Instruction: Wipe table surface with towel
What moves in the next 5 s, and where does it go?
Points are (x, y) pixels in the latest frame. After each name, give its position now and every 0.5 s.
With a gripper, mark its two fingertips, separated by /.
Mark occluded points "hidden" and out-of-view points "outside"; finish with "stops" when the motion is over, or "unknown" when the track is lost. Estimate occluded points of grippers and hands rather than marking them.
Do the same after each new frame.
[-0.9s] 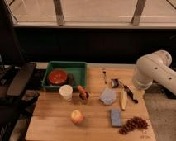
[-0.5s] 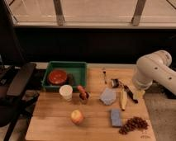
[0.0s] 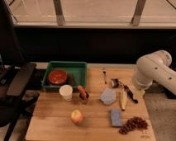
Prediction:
grey-blue towel: (108, 96) (108, 96) (108, 96) (108, 96) (108, 96) (108, 96) (108, 96) (108, 97) (110, 99) (113, 96) (112, 99)
robot's right gripper: (135, 100)/(131, 83) (135, 100)/(131, 83) (135, 99)/(130, 82) (123, 96)/(114, 81) (120, 97)/(111, 82) (116, 100)/(108, 86) (112, 106)/(105, 93) (108, 105)/(104, 97) (109, 105)/(106, 100) (113, 103)/(111, 98) (106, 98)/(103, 94)

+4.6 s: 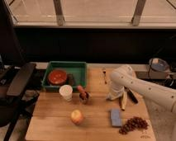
grey-blue towel: (113, 95) (111, 100) (109, 105) (109, 97) (108, 91) (105, 94) (109, 105) (113, 104) (112, 94) (103, 89) (106, 100)
robot's right gripper: (112, 100)/(110, 96) (104, 98)/(101, 94) (109, 111)/(106, 106) (115, 106)/(112, 101) (105, 94)/(103, 90) (103, 98)/(100, 94) (109, 112)/(106, 107) (113, 111)/(110, 106) (110, 97)/(108, 93) (102, 95)/(99, 91) (102, 107)/(99, 102)

